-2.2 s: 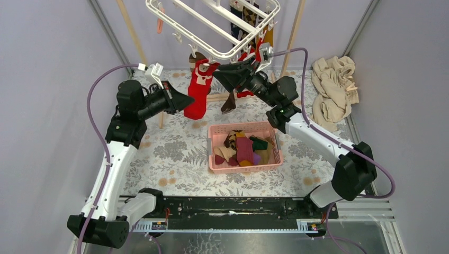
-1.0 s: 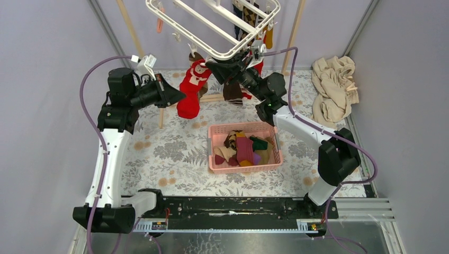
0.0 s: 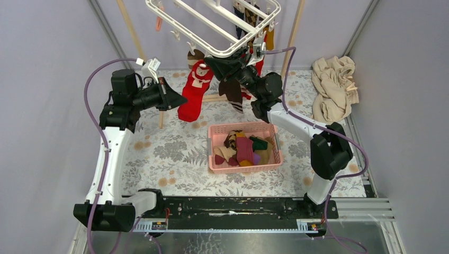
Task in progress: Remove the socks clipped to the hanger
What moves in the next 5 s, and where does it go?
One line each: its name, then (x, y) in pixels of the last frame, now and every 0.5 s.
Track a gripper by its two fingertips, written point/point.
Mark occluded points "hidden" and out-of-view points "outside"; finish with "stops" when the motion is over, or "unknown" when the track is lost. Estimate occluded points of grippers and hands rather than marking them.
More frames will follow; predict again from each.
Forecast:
red Christmas sock: (194, 91) (195, 97) (196, 104) (205, 124) (230, 153) (228, 152) (224, 149) stops
tan and brown striped sock: (196, 76) (195, 75) (196, 76) (201, 79) (196, 77) (196, 79) (197, 80) (202, 78) (202, 79) (200, 82) (198, 85)
robot's left gripper: (187, 99)/(187, 99) (188, 101)/(188, 101) (190, 103)/(190, 103) (209, 113)/(209, 113) (230, 141)/(233, 141) (209, 123)/(224, 124) (180, 120)/(199, 117) (172, 119)/(191, 115) (171, 116)/(191, 112) (174, 107)/(191, 105) (188, 102)/(201, 107)
robot's right gripper: (205, 58)/(209, 51) (205, 55)/(207, 52) (204, 61)/(211, 51) (226, 85)/(234, 78) (235, 101)/(247, 96) (216, 114)/(228, 107) (204, 102)/(218, 96) (198, 89)/(210, 86) (200, 90)/(200, 90) (200, 93)/(200, 93) (198, 98)/(198, 98)

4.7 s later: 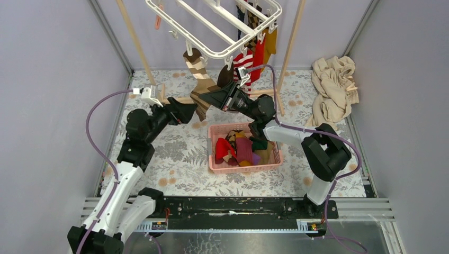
tan and brown striped sock: (200, 83) (197, 85) (195, 87) (186, 84) (177, 80) (171, 79) (166, 78) (172, 81) (185, 85) (192, 87) (184, 86)
dark brown sock: (226, 86) (224, 86) (222, 87) (220, 86) (219, 86) (216, 87) (212, 89) (212, 89) (220, 91) stops
red and white striped sock: (243, 74) (242, 74) (241, 74) (238, 74) (234, 74) (231, 76) (228, 78) (230, 76) (238, 77) stops
white clip hanger: (214, 15) (214, 14) (214, 14) (215, 14) (215, 13) (218, 10) (221, 7) (220, 8) (216, 13) stops
robot's left gripper: (182, 104)/(197, 104) (190, 105)/(202, 111) (193, 107)/(204, 113) (198, 109)/(198, 109) (182, 97)/(182, 97) (172, 96)/(172, 96) (166, 93)/(166, 92) (171, 97)/(171, 97) (188, 104)/(188, 104) (200, 107)/(200, 107) (193, 109)/(193, 109)
robot's right gripper: (199, 95)/(199, 95) (198, 99)/(198, 99) (192, 99)/(192, 99) (189, 102)/(189, 102) (204, 102)/(208, 99) (183, 66)/(191, 61) (167, 63)/(178, 59) (181, 56)/(195, 54) (218, 46)/(233, 46) (246, 35)/(261, 36) (251, 41)/(265, 41)

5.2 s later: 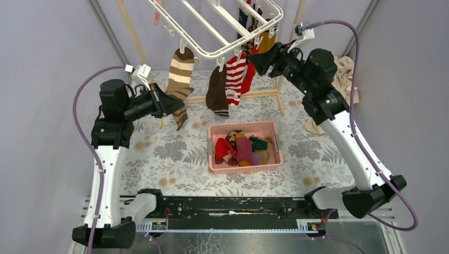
tan and brown striped sock: (180, 86) (167, 80) (154, 73) (150, 70) (149, 69) (161, 77) (172, 84) (171, 87) (170, 88) (176, 88) (193, 68)
dark brown sock: (217, 91) (211, 87) (207, 83) (200, 78) (196, 74) (211, 81) (224, 86) (228, 96) (225, 89) stops
red and white striped sock: (235, 79) (233, 78) (229, 79) (220, 75) (214, 71) (226, 71) (237, 72) (241, 75) (241, 72) (244, 72) (240, 73)
robot's left gripper: (184, 103)/(184, 103) (164, 92)/(164, 92) (149, 85)/(149, 85) (143, 81)/(143, 81) (145, 84)/(145, 84) (151, 88)/(151, 88) (169, 96)/(169, 95) (171, 101)/(171, 101) (172, 102)/(172, 102) (172, 107)/(175, 106) (178, 114)/(184, 116)
robot's right gripper: (249, 56)/(261, 54) (199, 90)/(209, 82) (158, 90)/(170, 81) (157, 62)/(171, 55) (172, 60)/(186, 56) (206, 82)/(219, 75) (218, 98)/(232, 92) (217, 80)/(232, 74) (218, 95)/(233, 91) (231, 90)/(231, 90) (231, 89)/(231, 89)

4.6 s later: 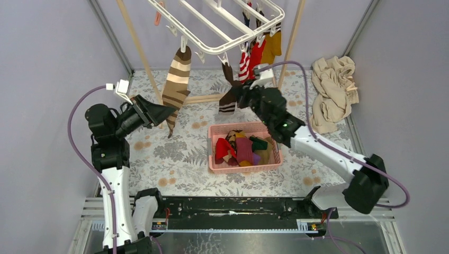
tan and brown striped sock: (177, 88) (195, 65) (189, 76) (186, 78) (188, 76) (196, 73) stops
dark brown sock: (229, 90) (226, 92) (222, 92) (222, 92) (223, 94) (221, 97) (220, 98) (221, 99) (221, 99) (219, 102) (208, 121)
red and white striped sock: (244, 72) (239, 73) (242, 72) (242, 72) (242, 72) (240, 74) (239, 75) (240, 76) (240, 76) (238, 77) (236, 78)
robot's left gripper: (172, 108)/(176, 108) (179, 115)/(185, 118) (196, 121)/(200, 126) (208, 119)/(219, 124) (219, 116)/(221, 117) (215, 113)/(215, 113) stops
robot's right gripper: (233, 87)/(233, 87) (229, 90)/(229, 90) (219, 92)/(219, 92) (218, 93)/(218, 93) (219, 101)/(219, 101) (221, 107)/(222, 107) (228, 89)/(240, 85) (219, 77)/(236, 69) (216, 62)/(234, 56) (215, 57)/(228, 52) (219, 52)/(223, 50)

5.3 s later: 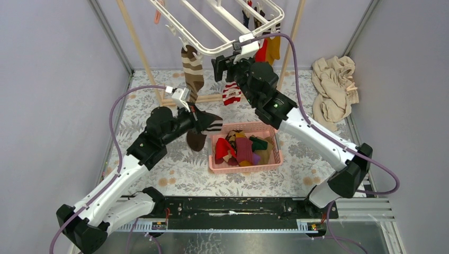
dark brown sock: (202, 131) (225, 135) (234, 142) stops
robot's left gripper: (217, 117)/(217, 117) (241, 132)/(241, 132) (237, 138)/(252, 141) (216, 119)/(233, 121) (184, 118)/(202, 113) (184, 118)/(201, 114) (185, 120)/(202, 117) (213, 116)/(227, 118) (216, 105)/(232, 109) (226, 89)/(241, 94) (237, 88)/(237, 88)
robot's right gripper: (213, 60)/(233, 52) (251, 75)/(274, 71) (250, 85)/(271, 82) (239, 90)/(255, 87) (222, 102)/(235, 98) (219, 89)/(238, 89) (226, 82)/(231, 83) (236, 83)/(252, 83) (249, 101)/(265, 99) (251, 107)/(267, 105) (254, 110)/(270, 108)

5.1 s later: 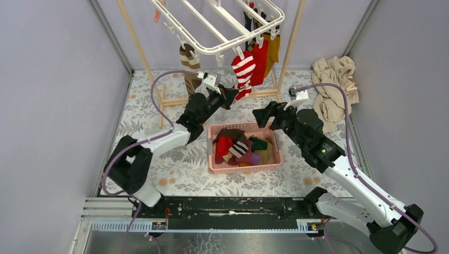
red and white striped sock: (243, 75) (243, 81) (228, 86) (229, 84) (228, 84) (228, 84) (227, 84) (227, 83) (227, 83) (224, 97) (236, 114)
robot's left gripper: (237, 89)/(237, 89) (241, 103)/(241, 103) (222, 100)/(222, 100) (222, 96)/(222, 96) (223, 94)/(223, 94) (223, 94)/(223, 94) (223, 94)/(223, 94) (223, 95)/(223, 95) (223, 96)/(223, 96) (223, 97)/(223, 97) (239, 113)/(239, 113)
robot's right gripper: (254, 110)/(270, 108) (252, 99)/(269, 96) (263, 65)/(273, 63) (264, 56)/(267, 56) (239, 58)/(253, 55) (238, 62)/(254, 59) (233, 56)/(249, 54) (225, 53)/(241, 51) (231, 43)/(240, 43) (227, 48)/(241, 48) (235, 76)/(256, 75)

